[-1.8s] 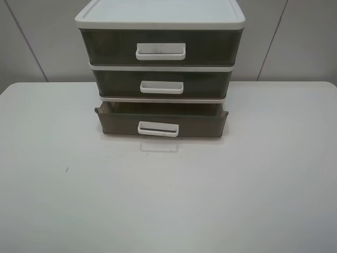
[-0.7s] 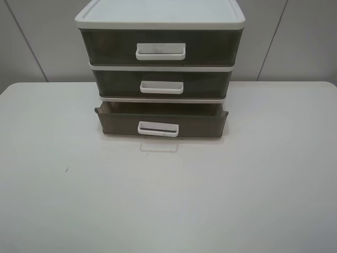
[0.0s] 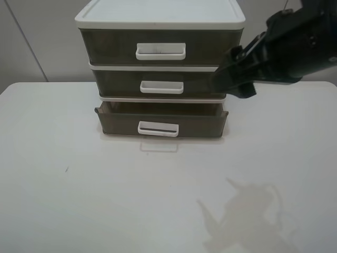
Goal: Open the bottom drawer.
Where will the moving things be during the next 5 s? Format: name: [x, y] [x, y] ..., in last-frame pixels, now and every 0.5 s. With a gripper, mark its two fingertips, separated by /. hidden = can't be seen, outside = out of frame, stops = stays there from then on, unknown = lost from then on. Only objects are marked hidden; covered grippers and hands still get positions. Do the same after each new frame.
translucent brown drawer with white handle: [162, 114] [162, 114] [162, 114] [162, 114] [162, 114] [162, 114] [162, 114] [162, 114] [162, 115] [161, 118] [162, 123]
black robot gripper: [212, 89]/[212, 78] [174, 143]/[177, 118] [168, 159]/[170, 130] [167, 160]/[169, 130] [167, 158]/[168, 128] [167, 159]/[167, 128] [165, 160]/[165, 128] [163, 155]/[162, 129] [161, 142]/[161, 131] [160, 139]/[160, 135] [162, 147]/[162, 143]

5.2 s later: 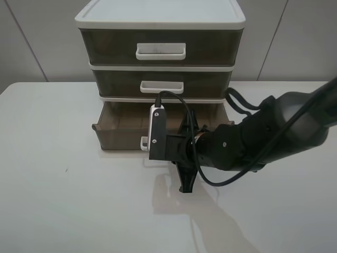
translucent brown drawer with white handle: [163, 125] [161, 132] [160, 139] stops
black robot gripper: [163, 151]/[163, 146] [161, 163]/[161, 158] [159, 175]/[159, 170] [156, 179]/[158, 166] [154, 181]/[158, 157] [151, 183]/[158, 148] outside outside outside outside outside

